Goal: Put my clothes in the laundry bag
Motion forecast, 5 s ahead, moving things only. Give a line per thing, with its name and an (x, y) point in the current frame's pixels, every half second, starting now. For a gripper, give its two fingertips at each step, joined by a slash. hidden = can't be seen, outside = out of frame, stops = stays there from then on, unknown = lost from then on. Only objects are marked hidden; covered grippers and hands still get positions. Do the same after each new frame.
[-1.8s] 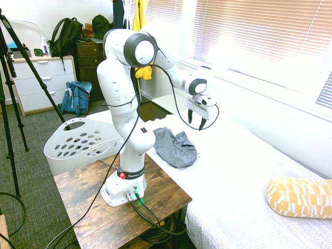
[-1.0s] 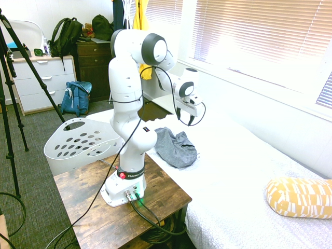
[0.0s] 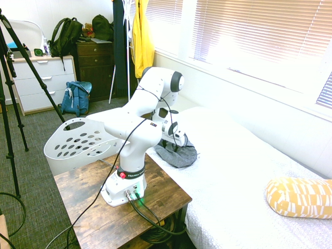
grey shirt: (175, 148) (176, 150) (176, 150) (176, 149) (176, 147) (176, 145) (167, 124) (140, 104) (119, 109) (102, 124) (86, 139)
gripper: (175, 153)/(166, 149) (180, 157)/(170, 154) (178, 157)/(171, 152) (175, 156)/(171, 153) (171, 154)/(170, 153) (173, 140)/(171, 139) (165, 107)/(163, 106) (133, 65)/(131, 65) (91, 60)/(89, 60) (80, 107)/(77, 107) (79, 112)/(75, 111)

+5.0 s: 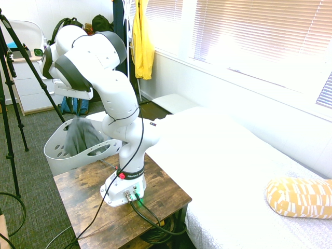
grey shirt: (86, 139) (98, 142) (109, 145) (109, 145) (109, 145) (109, 145) (109, 145) (110, 145) (110, 145) (108, 144) (104, 141)
gripper: (79, 112)/(75, 111) (92, 108)/(83, 107) (121, 109)/(111, 106) (130, 125)/(122, 121) (128, 132)/(121, 129) (128, 133)/(121, 130) (124, 131)/(118, 128) (124, 132)/(119, 129) (122, 132)/(120, 130) (122, 131)/(122, 131) (124, 124)/(124, 124)

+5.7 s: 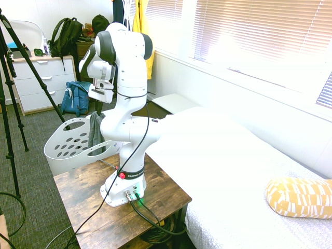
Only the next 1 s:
grey shirt: (97, 137) (97, 153) hidden
gripper: (99, 115)/(99, 115) (99, 116)/(98, 116) (127, 108)/(124, 107)

